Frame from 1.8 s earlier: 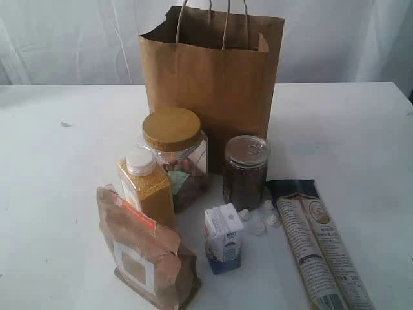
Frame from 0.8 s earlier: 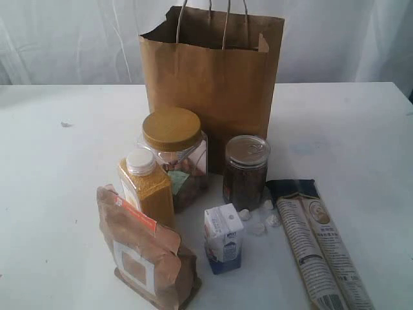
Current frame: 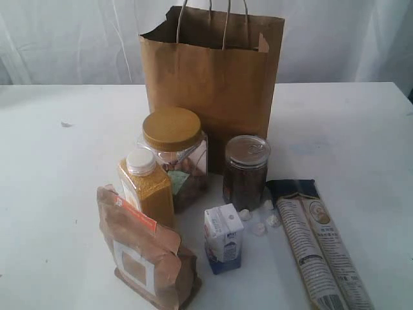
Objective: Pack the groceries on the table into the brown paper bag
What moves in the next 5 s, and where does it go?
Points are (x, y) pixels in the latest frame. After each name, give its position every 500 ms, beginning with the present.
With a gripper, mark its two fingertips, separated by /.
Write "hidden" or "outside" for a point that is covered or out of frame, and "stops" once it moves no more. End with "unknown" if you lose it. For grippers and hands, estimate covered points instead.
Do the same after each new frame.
dark can with silver pull-tab lid: (246, 173) (246, 173) (246, 173) (246, 173) (243, 173) (232, 170) (228, 169) (226, 168) (223, 167) (224, 168) (244, 156)
robot's right gripper: outside (332, 178)/(332, 178) (338, 224)/(338, 224) (258, 184)/(303, 147) (226, 178)/(270, 151) (226, 180)/(258, 161) (226, 181)/(259, 161) (210, 176)/(253, 161) (202, 165)/(241, 154) (206, 171)/(244, 161) (224, 150)/(268, 139)

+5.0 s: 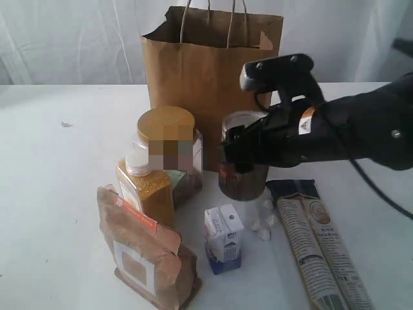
dark can with silver pull-tab lid: (244, 156) hidden hidden (258, 1) (251, 3) (233, 13) (235, 34) (238, 34) (242, 35) (247, 35) (249, 46)
brown paper bag with handles: (212, 90) (212, 90) (212, 90) (213, 91) (214, 91) (214, 91) (221, 96) (228, 98) (236, 100) (238, 100) (243, 103)
robot's right gripper: (224, 150)/(268, 139) outside outside outside outside outside (217, 2)/(259, 4) (216, 18)/(257, 13) (219, 26)/(260, 17) (222, 25)/(265, 15) (225, 38)/(267, 26)

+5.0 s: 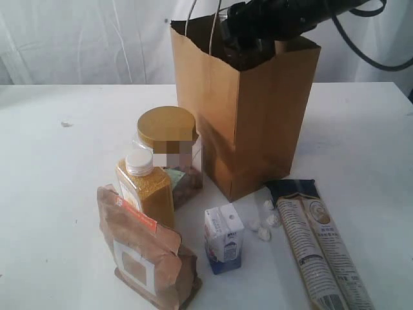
robot's right gripper: (225, 38)/(267, 26) (223, 62)/(265, 48) (222, 63)/(267, 49) (229, 23)/(280, 8) (259, 61)/(312, 42) (210, 99)/(256, 87) (185, 212)/(227, 166) (194, 219)/(239, 183) (198, 254)/(238, 219) (200, 257)/(240, 222) (207, 251)/(235, 227)

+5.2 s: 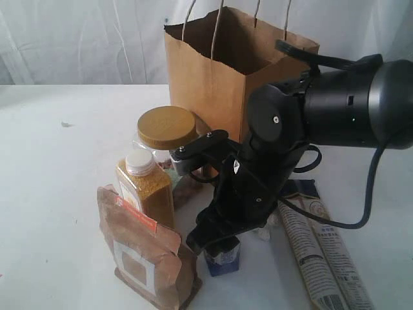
small white and blue milk carton: (221, 241) (226, 232) (245, 177) (306, 14) hidden hidden (228, 15) (229, 28) (232, 25) (237, 59) hidden
robot's right gripper: (207, 251)/(235, 227) (213, 239)/(242, 213) (241, 190)/(272, 159) outside outside outside outside (208, 24)/(241, 12) (211, 20)/(244, 8) (206, 20)/(249, 5) (212, 22)/(259, 4)

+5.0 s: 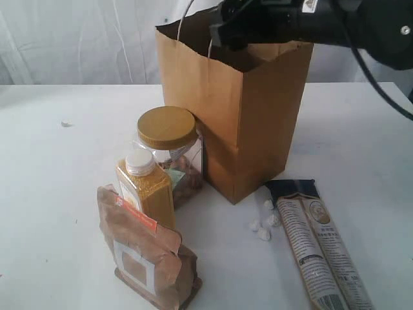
robot's right gripper: (214, 20)/(262, 1) (320, 139)/(360, 98) (396, 59)/outside (404, 116)/outside outside outside outside outside outside outside outside

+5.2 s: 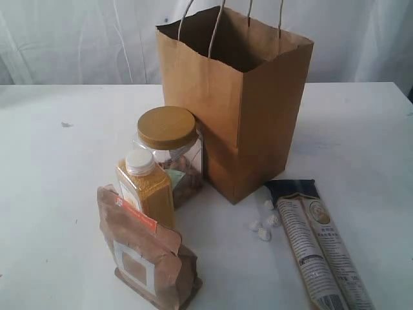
robot's left gripper: outside outside outside outside (8, 161)/(11, 162) (53, 190)/(55, 192) (50, 191)/(52, 193) (11, 98)/(33, 97) (84, 92)/(125, 95) (78, 82)/(122, 78) (72, 62)/(114, 77)

